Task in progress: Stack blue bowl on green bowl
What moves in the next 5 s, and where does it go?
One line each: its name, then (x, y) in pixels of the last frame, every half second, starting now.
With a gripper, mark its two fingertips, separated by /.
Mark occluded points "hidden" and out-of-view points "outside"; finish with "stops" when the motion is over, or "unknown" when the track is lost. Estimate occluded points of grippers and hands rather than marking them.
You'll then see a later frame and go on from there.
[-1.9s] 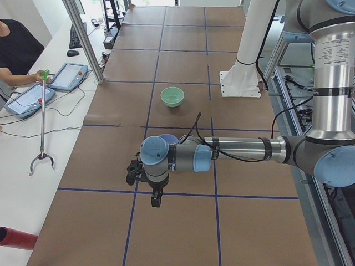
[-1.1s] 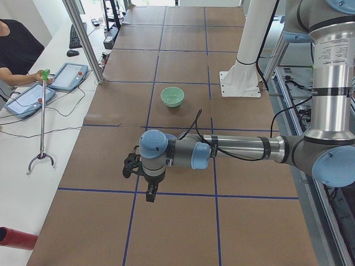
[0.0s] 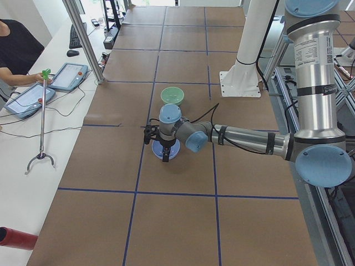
blue bowl: (166, 148) (166, 148) (166, 148) (166, 147) (164, 137) (161, 123) (164, 103) (169, 90) (170, 92) (171, 93) (172, 94)
robot's left gripper: (165, 160)/(167, 145) (168, 164)/(169, 150) (166, 165)/(167, 154) (166, 158)/(166, 158) (162, 150)/(163, 149) (156, 135)/(156, 134) (164, 113)/(164, 112) (173, 96)/(173, 95) (174, 98)/(174, 97) (175, 100)/(175, 99) (175, 104)/(174, 95)

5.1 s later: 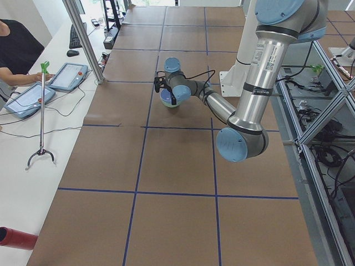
robot's left gripper: (174, 104)/(174, 93) (162, 105)/(164, 92) (142, 121)/(149, 109) (143, 167)/(151, 150) (157, 191)/(161, 171) (163, 196)/(166, 176) (164, 199)/(167, 178) stops

